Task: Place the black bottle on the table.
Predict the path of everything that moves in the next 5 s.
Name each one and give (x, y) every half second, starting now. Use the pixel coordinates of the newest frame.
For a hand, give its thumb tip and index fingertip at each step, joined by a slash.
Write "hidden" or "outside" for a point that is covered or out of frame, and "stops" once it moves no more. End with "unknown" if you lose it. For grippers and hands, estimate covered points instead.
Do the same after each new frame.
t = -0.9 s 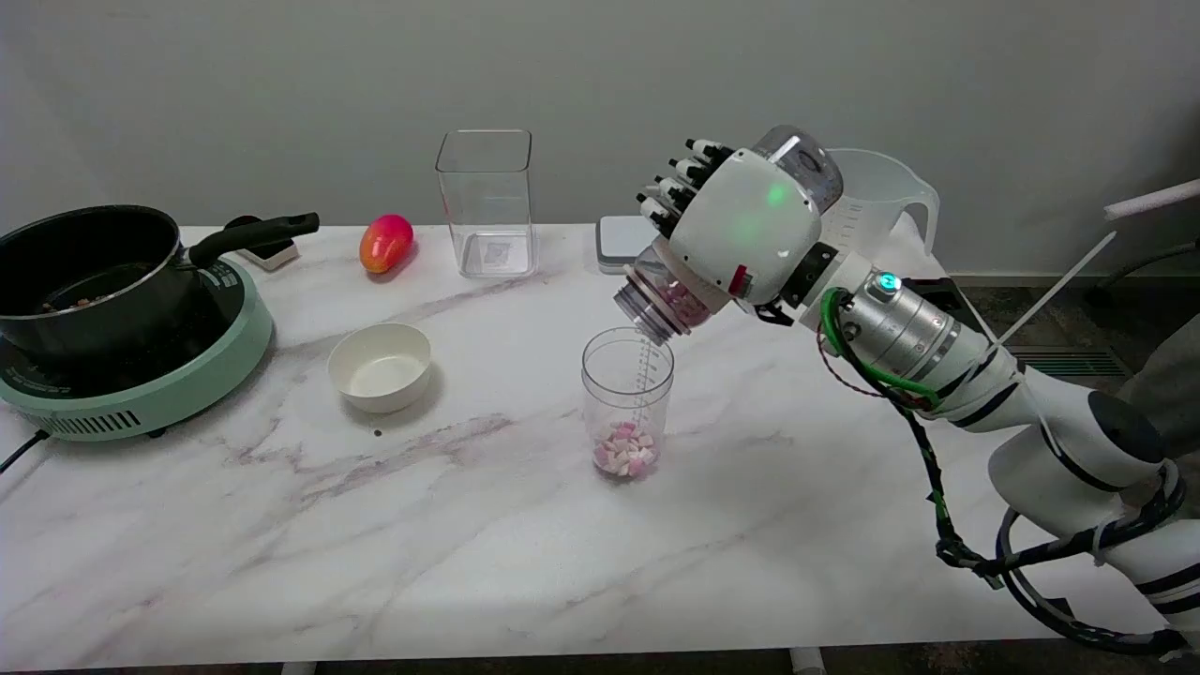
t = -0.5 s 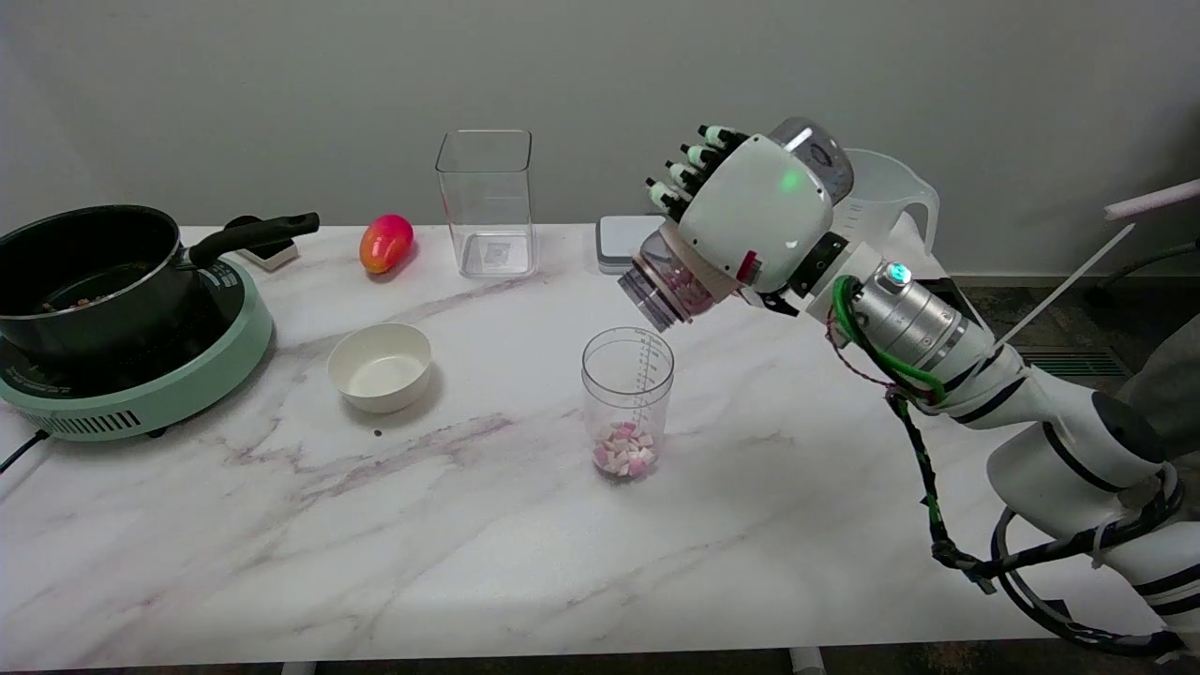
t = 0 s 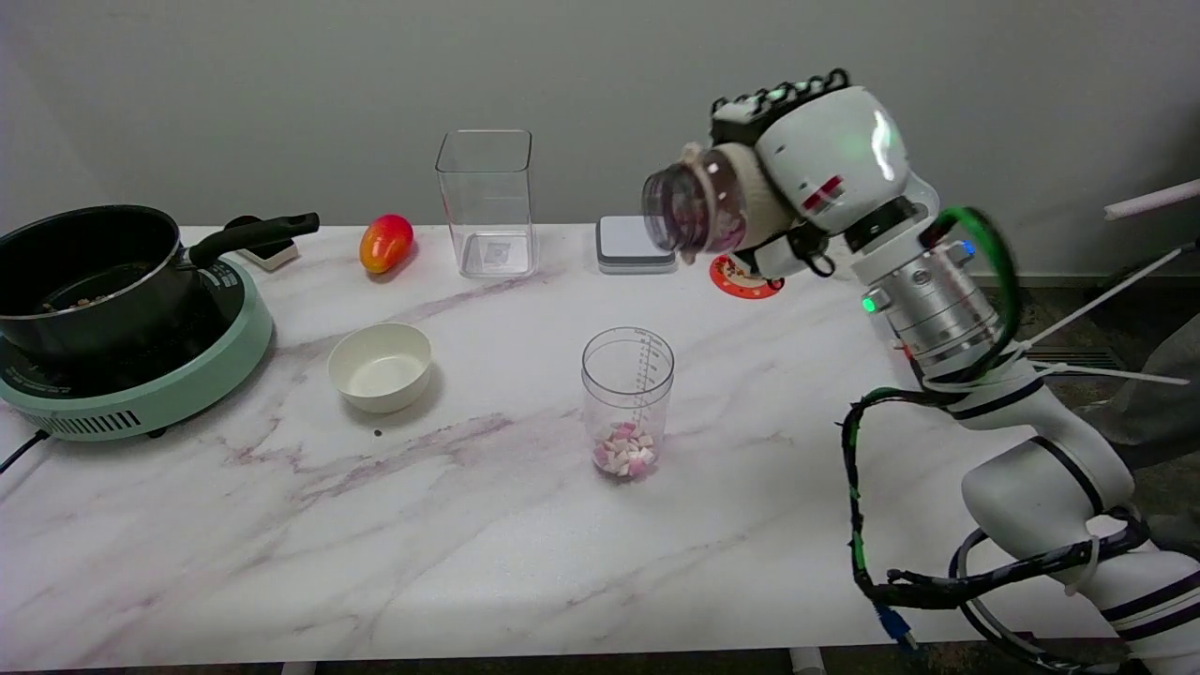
translucent dark bottle with beige sleeve: (784, 199) (844, 188) (846, 214) (810, 223) (782, 239) (769, 261) (768, 280) (773, 293) (777, 300) stops
five-fingered robot hand: (729, 253)/(690, 152) (780, 225)/(804, 144) (793, 227)/(825, 169) (758, 240)/(787, 183) (729, 258)/(758, 200) (717, 282)/(747, 221) (719, 299)/(747, 237) (724, 318)/(750, 242) (741, 340)/(766, 237) (774, 348)/(796, 230) (808, 355)/(826, 222)

